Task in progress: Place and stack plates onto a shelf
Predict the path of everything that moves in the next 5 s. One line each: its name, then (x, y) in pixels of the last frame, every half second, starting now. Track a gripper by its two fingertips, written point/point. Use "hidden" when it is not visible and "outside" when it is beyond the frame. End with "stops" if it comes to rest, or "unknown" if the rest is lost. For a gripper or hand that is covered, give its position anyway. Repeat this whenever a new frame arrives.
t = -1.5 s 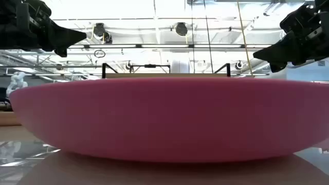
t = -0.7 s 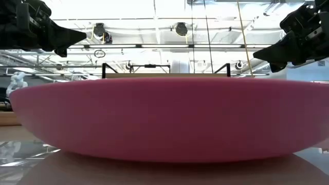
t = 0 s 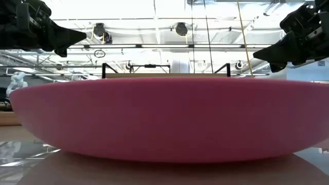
robot's right gripper: (255, 60)/(255, 60) (255, 60)/(255, 60) (255, 59)/(255, 59) (252, 29)/(252, 29) (252, 6)/(252, 6) (225, 16)/(224, 17) (206, 36)/(204, 37) (202, 70)/(201, 70) (197, 88)/(197, 88) (193, 101)/(194, 101) (193, 112)/(194, 111)

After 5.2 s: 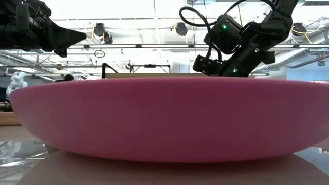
peach plate: hidden hidden hidden hidden hidden (184, 51) (197, 25) (205, 16) (206, 19) (204, 19) (191, 20)
robot's right gripper: (193, 112)/(194, 111) (193, 112)/(194, 111) (193, 111)/(193, 111) (186, 103)/(186, 103) (184, 81)/(184, 81) (188, 62)/(188, 62) (203, 20)/(203, 20) (209, 25)/(209, 25) (209, 26)/(209, 26) (208, 23)/(208, 23) (207, 26)/(207, 26)

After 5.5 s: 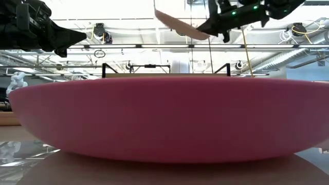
peach plate: (182, 26) (181, 61) (184, 69) (189, 69) (192, 69) stops
robot's left gripper: (86, 36)/(86, 36) (86, 36)/(86, 36) (86, 36)/(86, 36) (86, 36)/(86, 36) (86, 36)/(86, 36) (86, 36)/(86, 36) (86, 36)/(86, 36) (86, 36)/(86, 36) (86, 36)/(86, 36) (86, 36)/(86, 36) (82, 21)/(82, 21)
robot's right gripper: (198, 31)/(198, 31) (196, 61)/(196, 61) (199, 72)/(199, 72) (203, 70)/(203, 70) (205, 71)/(205, 71) (205, 72)/(207, 72) (205, 34)/(206, 35) (219, 15)/(219, 17) (224, 18)/(223, 20) (224, 12)/(223, 15) (222, 13)/(221, 16)

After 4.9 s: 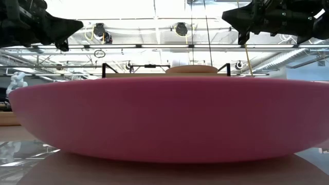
cream plate: hidden hidden hidden hidden hidden hidden hidden (123, 16) (165, 14) (181, 36) (186, 44)
robot's left gripper: (82, 24)/(82, 24) outside (90, 16)/(90, 16) (11, 47)/(5, 44) outside outside (11, 67)/(10, 67) (117, 4)/(117, 4) (152, 15)/(153, 15) (162, 50)/(162, 50) (166, 52)/(166, 52)
robot's right gripper: (223, 14)/(222, 16) (222, 13)/(221, 15) (222, 14)/(221, 16) (222, 14)/(221, 16) (222, 15)/(221, 18) (222, 16)/(221, 19) (222, 16)/(221, 19) (223, 10)/(222, 12) (226, 0)/(225, 3) stops

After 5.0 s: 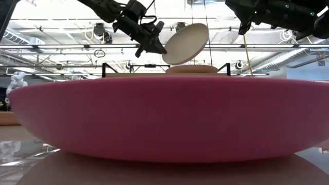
cream plate: (186, 44) (187, 47) (190, 61) (191, 65) stops
robot's left gripper: (166, 52)/(166, 52) (166, 53)/(167, 52) (170, 61)/(171, 60) (168, 52)/(171, 49) outside outside outside outside outside outside outside
robot's right gripper: outside/(225, 2) (226, 1)/(224, 4) (225, 2)/(224, 4) (225, 3)/(224, 5) (225, 3)/(224, 6) (224, 7)/(223, 9) (224, 7)/(223, 10) (221, 16)/(220, 19) (217, 22)/(217, 25) (219, 44)/(218, 45) (226, 42)/(226, 44)

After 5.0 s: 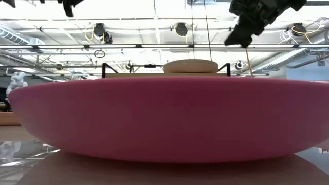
pink plate: hidden hidden hidden hidden hidden hidden hidden (226, 51) (200, 12) (187, 11) (185, 45)
robot's left gripper: outside (98, 7)/(97, 2) (97, 5)/outside (97, 4)/outside (97, 4)/outside (97, 4)/outside (97, 4)/outside (97, 4)/outside (97, 4)/outside (96, 2)/outside (96, 1)/outside
robot's right gripper: (226, 42)/(226, 44) (264, 72)/(264, 73) (267, 89)/(263, 91) (270, 109)/(263, 109) (273, 116)/(267, 115) (267, 112)/(267, 112) (243, 79)/(243, 79) (224, 50)/(224, 50) (208, 15)/(208, 15) (204, 19)/(204, 19) (203, 47)/(203, 47)

